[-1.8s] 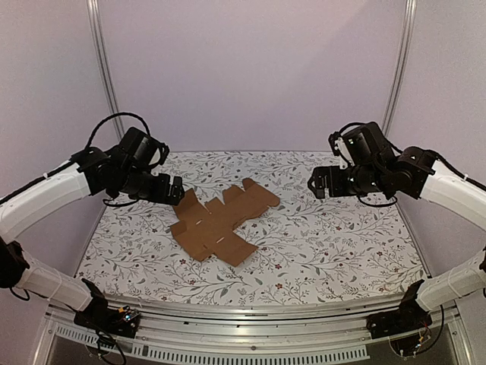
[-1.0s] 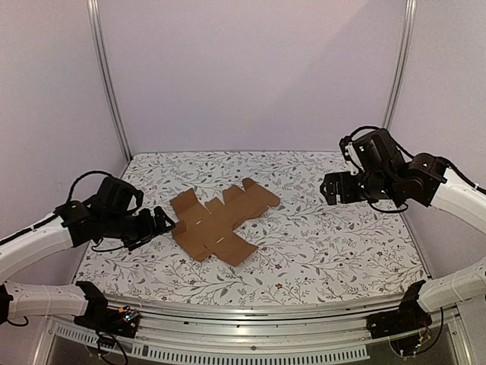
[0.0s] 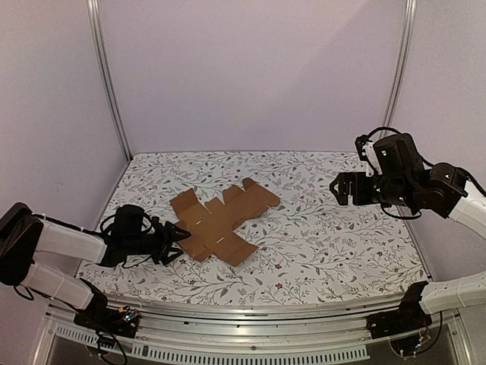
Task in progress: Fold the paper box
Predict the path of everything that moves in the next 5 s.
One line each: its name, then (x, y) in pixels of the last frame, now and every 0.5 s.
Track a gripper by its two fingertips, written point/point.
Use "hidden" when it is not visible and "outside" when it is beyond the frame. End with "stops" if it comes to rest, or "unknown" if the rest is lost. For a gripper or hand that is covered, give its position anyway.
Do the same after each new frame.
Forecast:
brown cardboard box blank: (221, 219) (221, 219) (221, 219) (224, 218) (231, 205) (243, 214) (257, 211) (264, 209) (266, 209) (266, 211) (266, 214)
robot's left gripper: (183, 250)/(190, 234) (185, 254)/(191, 239) (192, 249)/(195, 240) (194, 247)/(194, 246) (201, 219)/(201, 219) (203, 218)/(203, 218) (217, 211)/(218, 211) (227, 195)/(227, 195) (228, 194)/(229, 194) (229, 195)/(229, 195) (227, 198)/(228, 199)
robot's right gripper: (330, 187)/(361, 185) (331, 187)/(362, 185) (332, 189)/(363, 188) (332, 189)/(363, 188) (324, 195)/(353, 188) (306, 200)/(323, 178) (299, 201)/(304, 169) (274, 185)/(279, 161) (256, 176)/(261, 159) (249, 174)/(252, 163) (249, 173)/(249, 173)

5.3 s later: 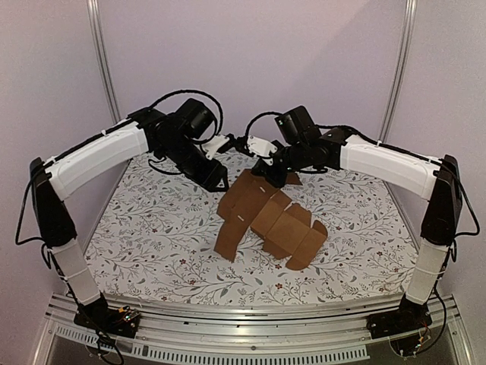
brown cardboard box blank: (267, 216) (272, 216) (255, 223) (245, 233) (243, 242) (241, 250) (242, 251) (244, 250) (247, 242) (252, 228) (259, 232)
robot's left gripper: (212, 182)/(226, 190) (200, 178)/(216, 185) (181, 196)/(200, 202) (171, 209)/(190, 209) (180, 211)/(197, 210) (179, 216)/(195, 216) (189, 217)/(199, 218) (195, 220)/(197, 221) (196, 221)/(196, 221) (202, 217)/(202, 217) (215, 218)/(216, 218)
robot's right gripper: (253, 173)/(253, 173) (270, 163)/(270, 162) (277, 172)/(278, 172) (276, 190)/(276, 190) (272, 195)/(272, 195) (271, 201)/(271, 201) (272, 203)/(273, 202) (276, 198)/(276, 198) (274, 198)/(284, 194) (278, 184)/(298, 165) (280, 191)/(294, 169)

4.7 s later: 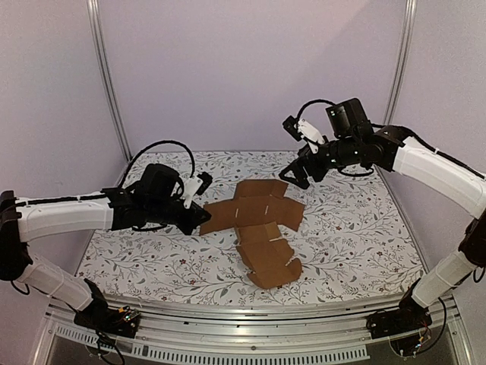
brown cardboard box blank: (257, 230) (260, 233) (258, 243) (252, 256) (249, 257) (246, 258) (244, 259) (244, 259) (245, 260) (249, 252) (249, 251)
robot's left gripper: (210, 217)/(210, 217) (217, 220)/(217, 220) (218, 224)/(218, 224) (216, 226)/(216, 226) (214, 226)/(214, 226) (214, 226)/(214, 226) (214, 226)/(214, 226) (213, 226)/(214, 226) (212, 224)/(213, 226) (199, 198)/(210, 206) (219, 178)/(225, 180)
robot's right gripper: (281, 177)/(299, 156) (281, 200)/(292, 179) (272, 190)/(280, 172) (272, 198)/(278, 184) (280, 199)/(288, 187) (274, 213)/(282, 205) (272, 223)/(278, 218) (273, 224)/(276, 221) (275, 224)/(275, 224) (280, 215)/(280, 214) (274, 213)/(274, 213)

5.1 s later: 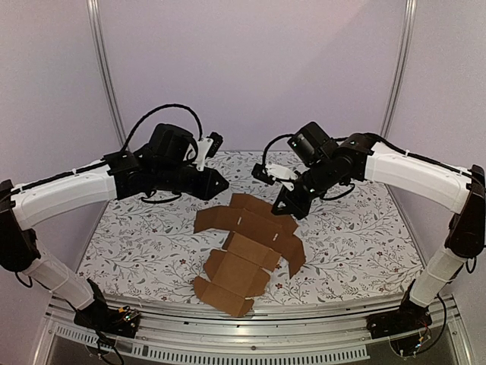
brown cardboard box blank: (249, 252) (244, 246) (242, 246) (238, 244) (232, 242) (233, 250) (229, 258) (227, 258) (226, 259) (231, 260) (242, 258)
robot's left gripper: (223, 184)/(227, 185) (231, 194)/(231, 194) (237, 200)/(237, 200) (246, 203)/(246, 203) (247, 201)/(247, 201) (226, 212)/(226, 212) (211, 229)/(211, 229) (212, 241)/(212, 241) (220, 253)/(220, 253) (224, 256)/(224, 256) (230, 227)/(230, 227)
robot's right gripper: (273, 213)/(273, 213) (271, 208)/(271, 207) (268, 208)/(269, 208) (266, 211)/(267, 211) (263, 214)/(263, 214) (263, 219)/(263, 218) (262, 226)/(263, 226) (261, 225)/(262, 224) (262, 225)/(262, 225) (266, 230)/(267, 230) (272, 225)/(272, 225)

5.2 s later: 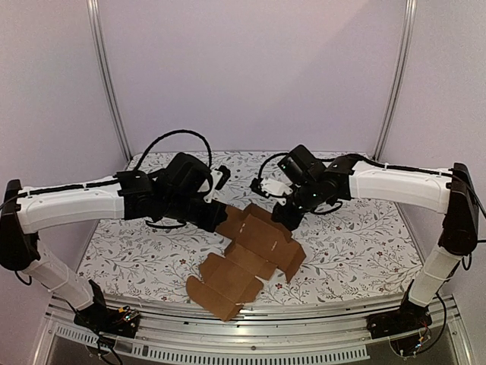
brown cardboard box blank: (246, 258) (252, 258) (254, 268) (252, 264) (249, 257) (247, 256) (249, 259) (250, 264) (249, 264) stops
robot's left gripper: (225, 217)/(225, 217) (192, 192)/(194, 193) (187, 214)/(191, 215) (203, 228)/(209, 230) (209, 231)/(215, 233) (213, 237)/(220, 239) (219, 241)/(228, 245) (220, 242)/(231, 247) (223, 245)/(235, 251) (227, 240)/(236, 245) (233, 242)/(235, 243)
robot's right gripper: (273, 220)/(273, 220) (269, 216)/(269, 215) (265, 226)/(265, 225) (263, 225)/(263, 225) (258, 215)/(258, 215) (254, 219)/(255, 219) (256, 224)/(256, 224) (256, 231)/(256, 230) stops

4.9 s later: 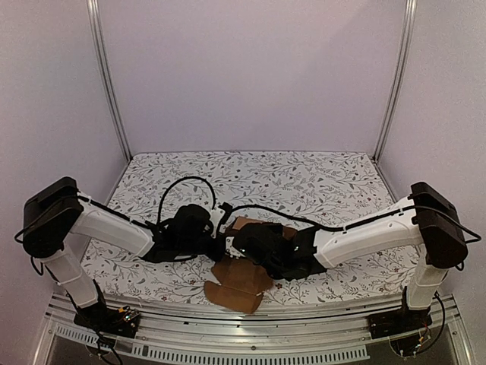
brown cardboard box blank: (245, 265) (244, 265) (246, 262) (248, 262) (252, 264) (257, 264) (257, 266) stops
robot's left gripper: (232, 241)/(234, 242) (237, 241)/(238, 241) (237, 235)/(238, 235) (238, 238)/(239, 239) (244, 242)/(245, 243) (250, 239)/(250, 240) (249, 241)/(251, 242) (251, 240)/(255, 245) (254, 238)/(258, 242) (261, 236)/(266, 240) (269, 236)/(269, 237)
robot's right gripper: (258, 232)/(258, 232) (251, 245)/(254, 231) (250, 245)/(264, 216) (267, 222)/(285, 206) (260, 216)/(260, 216) (249, 215)/(249, 215) (250, 222)/(250, 222) (250, 223)/(250, 223) (253, 225)/(253, 224) (255, 226)/(256, 226) (257, 227)/(257, 227)

